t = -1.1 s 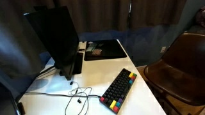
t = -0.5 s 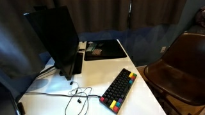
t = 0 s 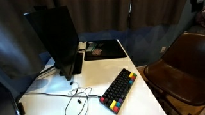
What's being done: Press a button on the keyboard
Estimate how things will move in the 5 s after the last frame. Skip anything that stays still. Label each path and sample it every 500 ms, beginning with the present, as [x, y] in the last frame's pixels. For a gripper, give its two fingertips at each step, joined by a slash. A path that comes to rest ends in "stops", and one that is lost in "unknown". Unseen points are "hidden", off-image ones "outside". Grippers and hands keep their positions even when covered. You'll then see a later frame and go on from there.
gripper: [195, 11]/[198, 10] [169, 38]/[179, 42] [164, 41]/[174, 45] [152, 47]/[160, 52] [131, 59]/[133, 66] [123, 68]/[122, 72] [118, 72]/[118, 72] [117, 73]/[117, 73] [117, 75]/[117, 75] [117, 75]/[117, 75] [117, 77]/[117, 77]

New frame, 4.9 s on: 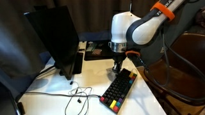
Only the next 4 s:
gripper: [117, 76]/[117, 76] [117, 77]/[117, 77] [117, 77]/[117, 77] [117, 77]/[117, 77] [116, 75]/[116, 75] [118, 71]/[115, 75] [122, 60]/[118, 67] [127, 45]/[123, 52] [133, 36]/[130, 42]

